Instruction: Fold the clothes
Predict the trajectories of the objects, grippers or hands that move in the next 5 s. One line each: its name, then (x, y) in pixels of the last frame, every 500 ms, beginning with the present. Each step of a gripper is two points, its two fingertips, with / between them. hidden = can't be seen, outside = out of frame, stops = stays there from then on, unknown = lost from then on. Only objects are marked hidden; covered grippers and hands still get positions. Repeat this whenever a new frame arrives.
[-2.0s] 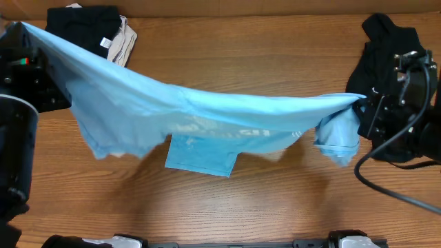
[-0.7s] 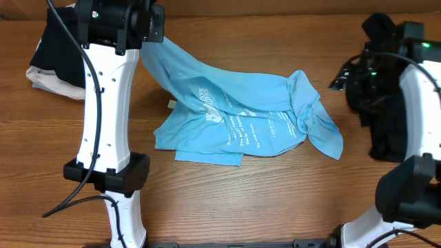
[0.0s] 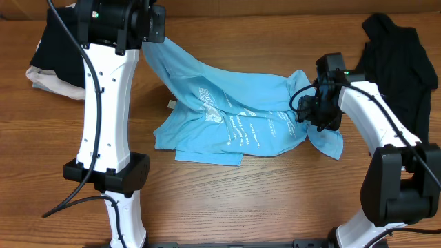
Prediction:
light blue t-shirt: (238, 116) (238, 116) (238, 116) (240, 103) (217, 88) (201, 120) (212, 169) (227, 133) (247, 116) (240, 117) (238, 122)
robot's left gripper: (139, 24)/(139, 24) (139, 24)/(139, 24) (139, 24)/(139, 24) (135, 7)/(135, 7) outside outside outside outside outside (116, 28)/(116, 28) (128, 61)/(128, 61)
robot's right gripper: (298, 121)/(318, 125) (296, 122)/(307, 125) (306, 121)/(307, 121) (337, 74)/(337, 74) outside outside outside outside (371, 34)/(371, 34) (358, 49)/(358, 49) (360, 69)/(360, 69)

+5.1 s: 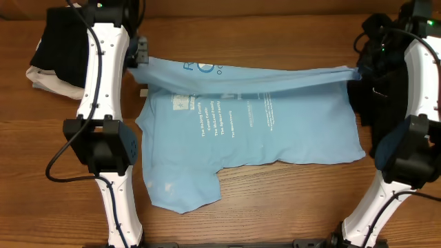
robot's left gripper: (130, 68)/(130, 68) (118, 81)/(152, 81) (106, 47)/(146, 43) (109, 81)/(154, 74) (134, 161)/(170, 146) (155, 209)/(184, 195) (160, 211)/(181, 198) (159, 220)/(177, 210) (166, 207)/(177, 200) (172, 200)/(172, 200) (160, 143)/(160, 143)
robot's right gripper: (359, 73)/(359, 73) (348, 89)/(360, 96) (367, 65)/(387, 77) (387, 86)/(412, 103) (364, 124)/(383, 142) (351, 129)/(369, 146) (351, 128)/(369, 145) (352, 128)/(369, 144) (352, 128)/(369, 144) (352, 128)/(369, 144) (348, 131)/(364, 146)

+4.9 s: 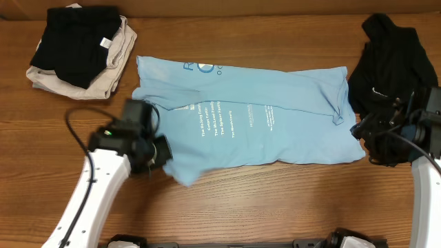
light blue t-shirt: (243, 116) (243, 113) (243, 112) (243, 114) (240, 121) (236, 120) (233, 113) (231, 111) stops
robot's left gripper: (163, 155)/(163, 155) (156, 137)/(156, 137) (151, 135)/(151, 135) (145, 135)/(146, 135) (136, 146)/(136, 146) (131, 156)/(132, 156) (137, 104)/(137, 104) (137, 81)/(161, 73) (127, 80)/(160, 74) (115, 69)/(151, 65) (95, 73)/(129, 67)
robot's right gripper: (350, 130)/(366, 145) (335, 147)/(350, 160) (332, 155)/(346, 169) (345, 162)/(346, 163) (346, 168)/(346, 168) (352, 168)/(352, 168) (355, 131)/(355, 131) (335, 106)/(350, 118) (333, 111)/(355, 124) (331, 119)/(343, 125) (340, 122)/(341, 122)

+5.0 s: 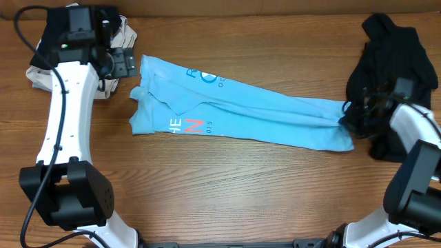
light blue t-shirt: (230, 110) (244, 109) (231, 107) (217, 106) (217, 106) (217, 106) (219, 108) (222, 109) (224, 111) (210, 111) (201, 109)
robot's left gripper: (95, 73)/(129, 67) (89, 84)/(125, 77) (91, 84)/(127, 77) (94, 84)/(129, 77) (102, 83)/(136, 76) (135, 95)/(164, 94) (150, 100)/(176, 101) (162, 97)/(182, 99) (177, 108)/(177, 108) (161, 90)/(162, 90) (166, 81)/(167, 81)
robot's right gripper: (340, 122)/(341, 122) (353, 99)/(354, 99) (288, 92)/(289, 92) (240, 98)/(242, 98) (212, 93)/(227, 92) (262, 85)/(283, 90) (274, 84)/(296, 89) (275, 84)/(295, 89) (281, 95)/(287, 97) (269, 112)/(269, 112) (254, 112)/(254, 112)

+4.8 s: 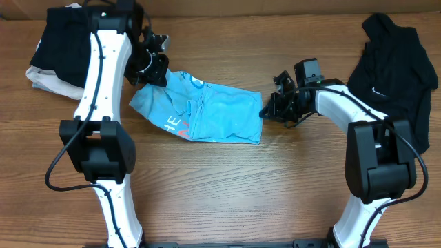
light blue t-shirt: (201, 109) (202, 108) (215, 113) (228, 117) (234, 116) (236, 114) (236, 114) stops
robot's left gripper: (164, 83)/(165, 83) (169, 80)/(170, 80) (193, 81)/(194, 82) (234, 96)/(237, 97) (251, 98)/(265, 102) (257, 49)/(290, 57) (180, 21)/(217, 22) (174, 30)/(210, 33) (173, 31)/(209, 34) (171, 33)/(207, 36) (174, 37)/(208, 40)
robot's right gripper: (259, 115)/(259, 115) (254, 113)/(254, 113) (247, 121)/(247, 121) (250, 121)/(250, 121) (299, 75)/(300, 76) (323, 73)/(327, 76) (238, 106)/(256, 100) (232, 118)/(236, 116) (255, 151)/(260, 151) (253, 129)/(267, 129) (242, 80)/(259, 76)

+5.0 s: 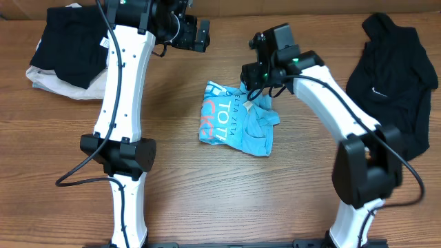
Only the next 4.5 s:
light blue t-shirt: (238, 116) (238, 117) (239, 118) (241, 117) (241, 116) (241, 117) (232, 114) (216, 107) (211, 103) (211, 103)
robot's left gripper: (174, 37)/(208, 40) (171, 33)/(205, 38) (167, 33)/(203, 37) (162, 32)/(198, 37) (175, 48)/(209, 53) (212, 107)/(236, 116) (200, 116)/(227, 128) (166, 85)/(192, 102) (223, 85)/(245, 107) (216, 97)/(239, 116)
robot's right gripper: (242, 80)/(259, 76) (239, 84)/(252, 81) (247, 90)/(253, 89) (267, 77)/(278, 80) (281, 86)/(294, 93) (294, 86)/(305, 92) (295, 87)/(306, 93) stops

